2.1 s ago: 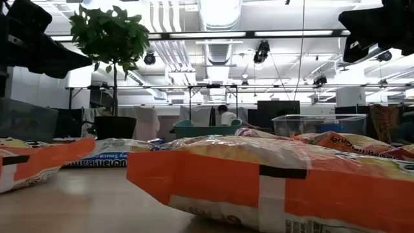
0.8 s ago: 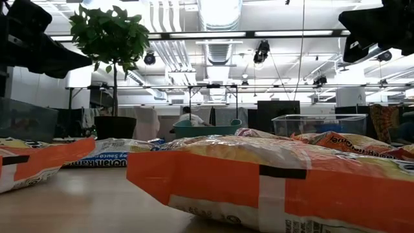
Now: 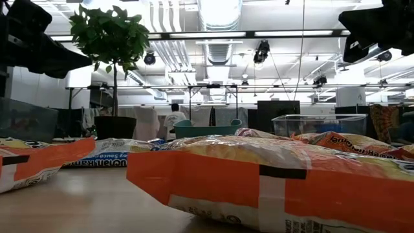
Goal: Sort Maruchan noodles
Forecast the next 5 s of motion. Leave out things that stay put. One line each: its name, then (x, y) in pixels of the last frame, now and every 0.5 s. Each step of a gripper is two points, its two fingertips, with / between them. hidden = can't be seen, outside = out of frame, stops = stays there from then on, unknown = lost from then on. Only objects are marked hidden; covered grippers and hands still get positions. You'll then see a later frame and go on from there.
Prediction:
robot's left gripper: (92, 63)/(92, 63) (93, 50)/(93, 50) outside outside outside outside (215, 74)/(215, 74) (210, 116)/(210, 116) (204, 135)/(204, 135) (215, 111)/(215, 111) (214, 105)/(214, 105)
robot's right gripper: (335, 31)/(335, 31) (335, 29)/(335, 29) (315, 18)/(315, 18) (307, 14)/(307, 14) (308, 7)/(308, 8) (308, 4)/(308, 4) outside outside outside stops

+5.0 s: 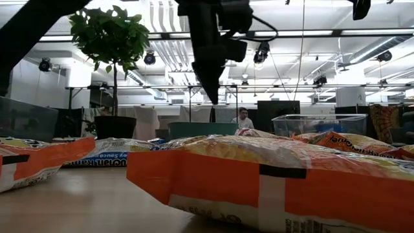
blue ramen packet: hidden hidden hidden hidden hidden (206, 128) (214, 98) (218, 86) (218, 100) (218, 113) (220, 122)
robot's left gripper: (214, 105)/(214, 105) (210, 116)/(210, 116) (203, 126)/(206, 135) (206, 133)/(211, 144) (200, 144)/(204, 152) (216, 118)/(216, 118) (226, 54)/(226, 54) (214, 69)/(214, 69) (219, 90)/(219, 90) (220, 101)/(220, 101) (226, 103)/(226, 103)

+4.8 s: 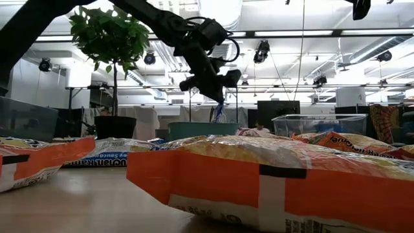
blue ramen packet: (218, 122) (222, 122) (227, 123) stops
robot's left gripper: (222, 102)/(222, 102) (229, 101)/(229, 101) (229, 97)/(232, 96) (236, 81)/(243, 81) (241, 79)/(242, 80) (218, 61)/(219, 60) (202, 41)/(202, 40) (203, 39)/(204, 38) (199, 43)/(199, 42) (178, 33)/(178, 31) (174, 36)/(174, 34)
robot's right gripper: (309, 0)/(309, 0) (309, 0)/(309, 0) (309, 0)/(309, 0) (309, 1)/(309, 1) (307, 7)/(307, 7) (320, 70)/(320, 70) (361, 104)/(361, 104) (327, 98)/(327, 98) (329, 123)/(329, 123) (334, 133)/(335, 133) (326, 135)/(343, 138)

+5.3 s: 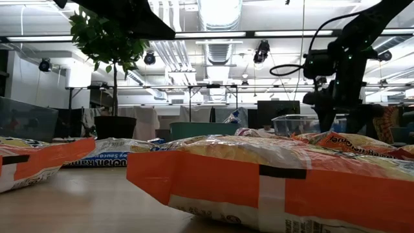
orange ramen packet: hidden hidden hidden hidden hidden (274, 61) (316, 86) (330, 109) (335, 118) (339, 124) (343, 128)
robot's right gripper: (325, 138)/(346, 142) (320, 144)/(340, 149) (307, 143)/(321, 150) (309, 142)/(311, 144) (300, 111)/(300, 111) (277, 57)/(277, 57) (321, 78)/(321, 78) (326, 104)/(326, 104) (327, 114)/(327, 114) (327, 122)/(330, 118) (323, 107)/(329, 101)

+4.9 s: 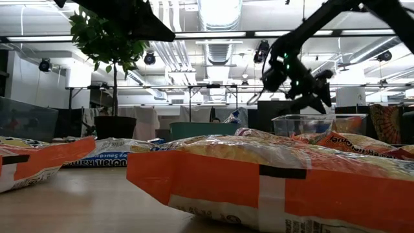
robot's left gripper: (174, 40)/(175, 38) (174, 40)/(175, 38) (179, 53)/(181, 51) (201, 74)/(203, 70) (214, 80)/(217, 76) (217, 81)/(220, 77) (217, 80)/(220, 76) (217, 80)/(220, 76) (217, 79)/(219, 75) (215, 62)/(217, 57) (214, 60)/(216, 55)
robot's right gripper: (327, 111)/(331, 105) (292, 79)/(298, 79) (290, 71)/(293, 77) (294, 83)/(296, 91) (277, 98)/(277, 100) (249, 116)/(249, 116) (239, 140)/(239, 140) (240, 119)/(240, 119) (232, 133)/(232, 133) (224, 143)/(224, 143) (211, 121)/(211, 121)

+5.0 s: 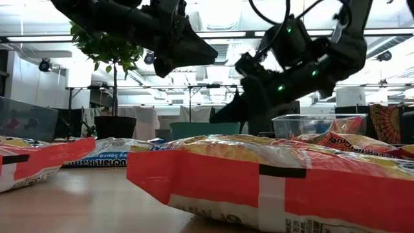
red ramen packet: (264, 148) (264, 148) (262, 148) (259, 148) (257, 148) stops
blue ramen packet: (193, 149) (193, 149) (190, 149) (187, 149) (183, 149) stops
robot's left gripper: (214, 60)/(216, 55) (214, 60)/(216, 55) (214, 59)/(216, 55) (212, 65)/(213, 61) (211, 65)/(213, 61) (211, 66)/(213, 61) (212, 65)/(213, 60) (211, 66)/(214, 61) (229, 107)/(232, 105) (227, 143)/(232, 143) (233, 123)/(238, 121)
robot's right gripper: (211, 121)/(211, 121) (236, 137)/(236, 137) (208, 131)/(208, 131) (228, 115)/(228, 115) (238, 155)/(238, 155) (222, 132)/(222, 132) (216, 148)/(216, 148) (227, 101)/(227, 101) (254, 36)/(254, 36) (264, 31)/(264, 32) (266, 29)/(266, 29)

